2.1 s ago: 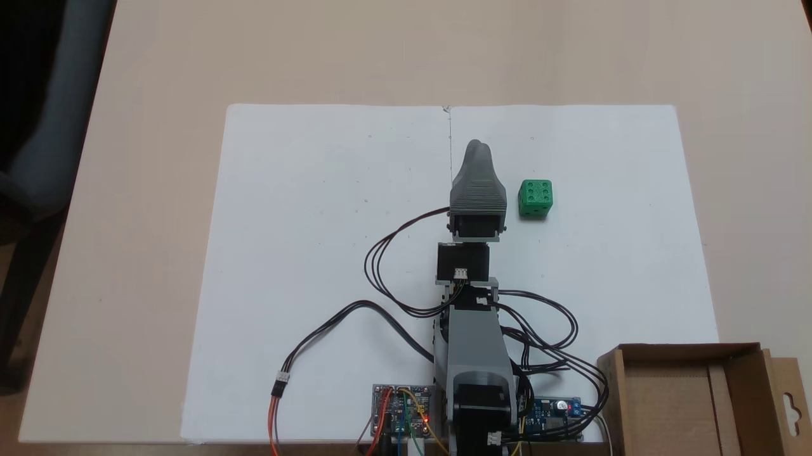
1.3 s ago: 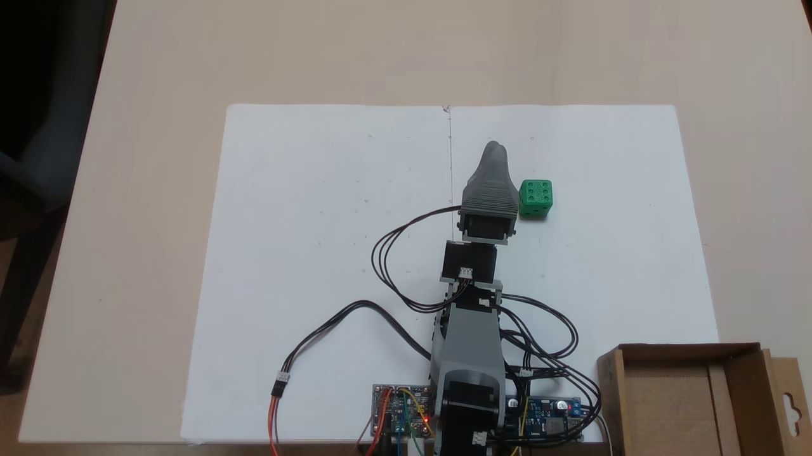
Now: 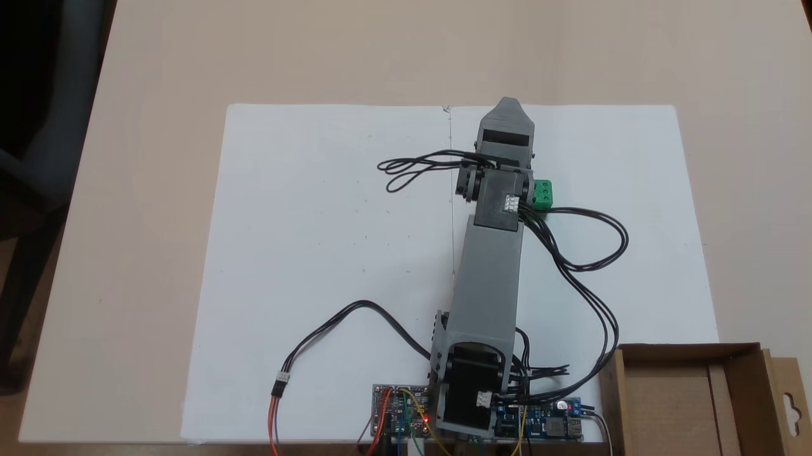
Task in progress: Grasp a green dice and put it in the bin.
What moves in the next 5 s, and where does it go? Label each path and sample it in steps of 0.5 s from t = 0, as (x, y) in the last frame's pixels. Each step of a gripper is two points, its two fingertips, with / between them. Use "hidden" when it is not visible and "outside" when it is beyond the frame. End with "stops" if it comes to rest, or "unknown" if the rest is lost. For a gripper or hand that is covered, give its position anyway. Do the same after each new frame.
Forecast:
gripper: (513, 57)/(500, 105) (526, 142)/(504, 186) (553, 129)/(524, 167) (573, 124)/(539, 156) (582, 130)/(547, 158) (586, 131)/(551, 158) (586, 139)/(551, 165) (580, 149)/(547, 173) (566, 158)/(548, 171) (569, 151)/(552, 164) (619, 103)/(598, 119)

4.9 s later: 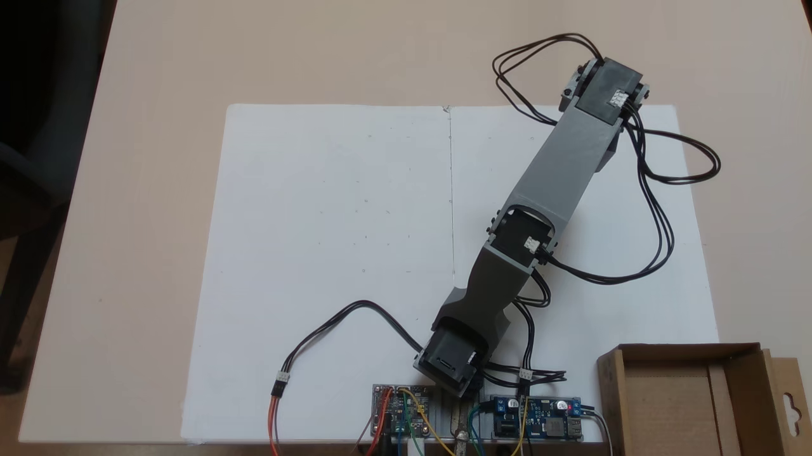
gripper: (613, 100)/(593, 117) (711, 168)/(683, 177) (797, 348)/(762, 338) (770, 393)/(740, 379) (791, 404)/(743, 383) outside/(762, 335) (721, 111)/(673, 145) outside/(470, 47) (465, 36)/(460, 82) (484, 45)/(475, 82) (486, 58)/(477, 84)

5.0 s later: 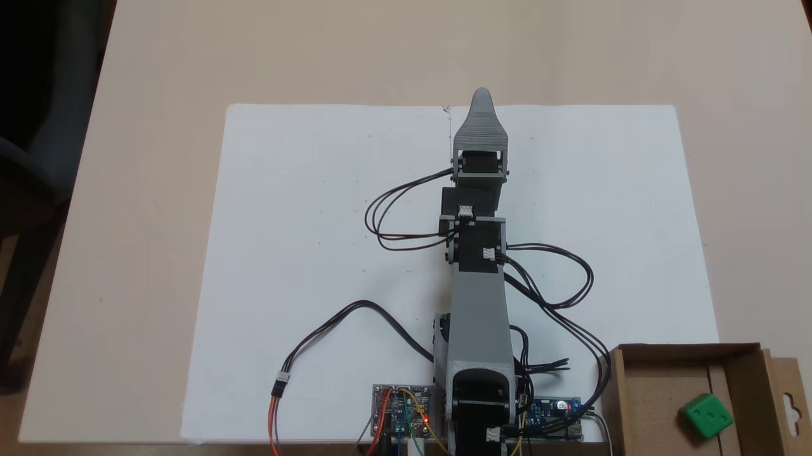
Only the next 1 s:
gripper: (486, 58)/(477, 84) (486, 97)/(477, 116) (483, 130)/(475, 140)

